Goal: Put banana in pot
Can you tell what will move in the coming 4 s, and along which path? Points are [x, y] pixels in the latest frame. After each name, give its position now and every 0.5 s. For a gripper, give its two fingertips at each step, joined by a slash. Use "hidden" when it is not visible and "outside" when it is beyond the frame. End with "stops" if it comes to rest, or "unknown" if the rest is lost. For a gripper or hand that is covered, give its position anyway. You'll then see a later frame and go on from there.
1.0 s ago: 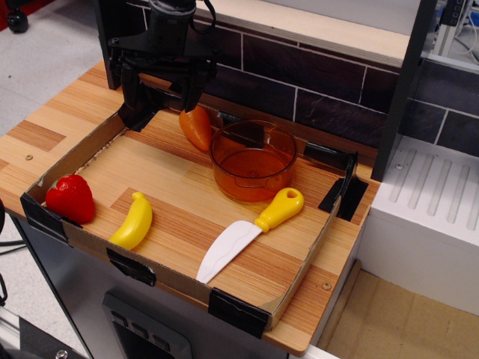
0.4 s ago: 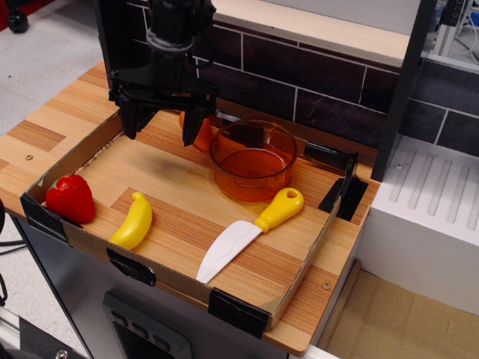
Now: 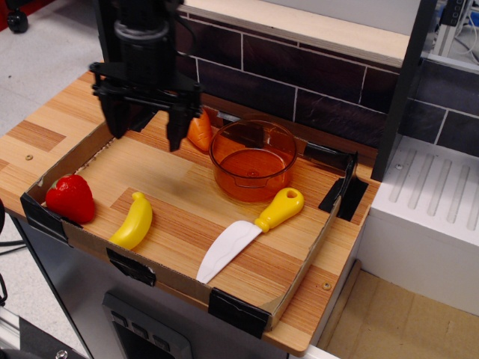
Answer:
yellow toy banana: [135, 223] [135, 223] [135, 223] [135, 223] [138, 209] [186, 176] [234, 142] [248, 154] [254, 178]
transparent orange pot: [253, 161] [253, 161] [253, 161] [253, 161] [253, 161] [253, 161] [253, 161] [256, 163] [262, 168]
black robot gripper: [117, 138]/[174, 151] [110, 181]/[162, 201] [103, 224]/[150, 251] [117, 232]/[147, 250] [124, 217]/[151, 232] [172, 182]/[201, 194] [220, 148]/[251, 157] [230, 144]/[270, 157] [228, 141]/[282, 159]

